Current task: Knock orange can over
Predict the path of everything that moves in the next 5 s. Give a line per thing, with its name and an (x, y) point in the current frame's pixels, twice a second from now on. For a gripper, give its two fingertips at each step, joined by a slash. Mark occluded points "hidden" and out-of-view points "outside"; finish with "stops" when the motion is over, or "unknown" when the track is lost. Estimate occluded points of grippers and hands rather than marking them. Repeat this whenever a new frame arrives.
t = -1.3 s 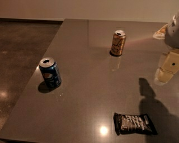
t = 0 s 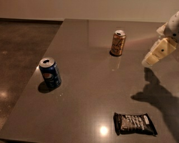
orange LaCroix can: (119, 43) (119, 43) (119, 43) (119, 43) (119, 43) (119, 43) (119, 43) (122, 43) (124, 46) (123, 53) (121, 59)
robot gripper: (145, 64)/(157, 31) (134, 57)/(151, 30) (122, 52)/(143, 30) (114, 51)/(135, 31) (109, 49)/(129, 32) (109, 46)/(124, 34) (113, 42)/(120, 37) (116, 43)/(122, 37) (118, 49)/(123, 42) (118, 57)/(123, 48) (117, 65)/(120, 54)

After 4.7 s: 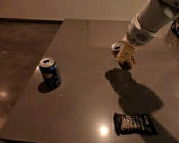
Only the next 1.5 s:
orange LaCroix can: (123, 55) (120, 61) (118, 64) (116, 65)
robot gripper: (118, 60)/(123, 50) (116, 68)/(119, 56) (115, 71)/(116, 59) (114, 73)/(115, 59)

